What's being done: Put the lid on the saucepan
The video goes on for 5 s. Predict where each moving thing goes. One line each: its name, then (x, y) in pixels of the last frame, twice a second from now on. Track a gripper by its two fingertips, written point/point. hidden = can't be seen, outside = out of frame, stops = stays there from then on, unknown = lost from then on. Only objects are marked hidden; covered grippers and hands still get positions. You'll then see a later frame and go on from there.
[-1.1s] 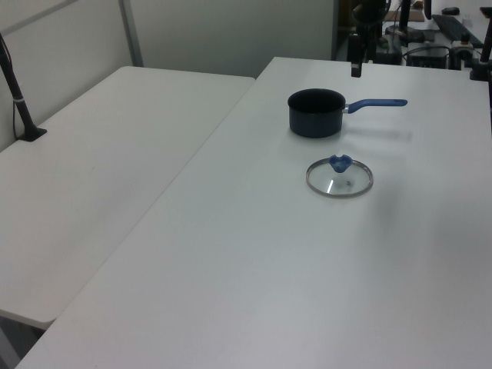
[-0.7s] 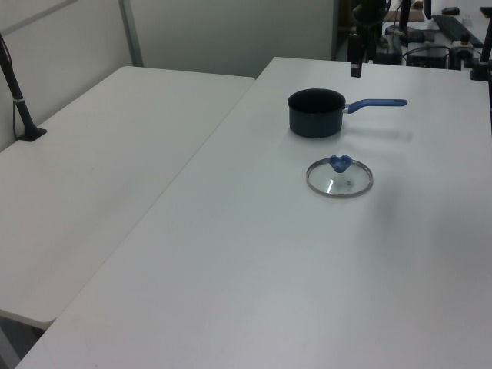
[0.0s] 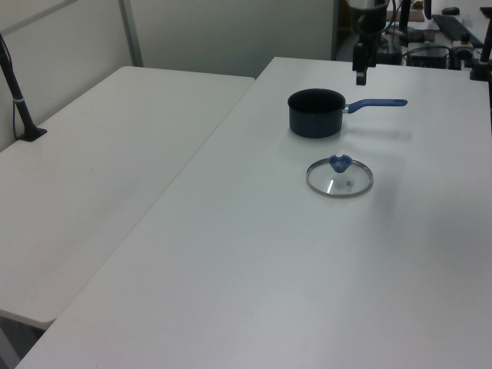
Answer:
glass lid with blue knob: (340, 176) (340, 176) (340, 176) (340, 176) (338, 174) (329, 151) (326, 99) (334, 81) (320, 86) (316, 90) (314, 93)
gripper: (371, 68)/(361, 85) (361, 98)/(355, 116) (351, 131)/(350, 150) (340, 154)/(343, 172) (339, 161)/(341, 174) (330, 135)/(331, 147) (330, 81)/(327, 92) (340, 67)/(337, 77) (326, 74)/(322, 84) (323, 77)/(319, 87) (322, 79)/(318, 90)

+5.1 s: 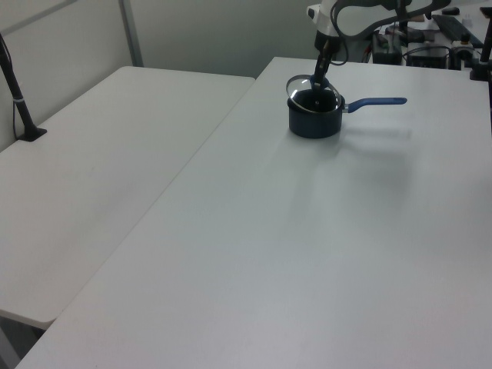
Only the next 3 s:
gripper: (320, 80)/(316, 91) (320, 83)/(316, 93) (318, 73)/(314, 84) (323, 79)/(318, 89) (323, 78)/(318, 90) (324, 67)/(316, 83) (338, 50)/(328, 66)

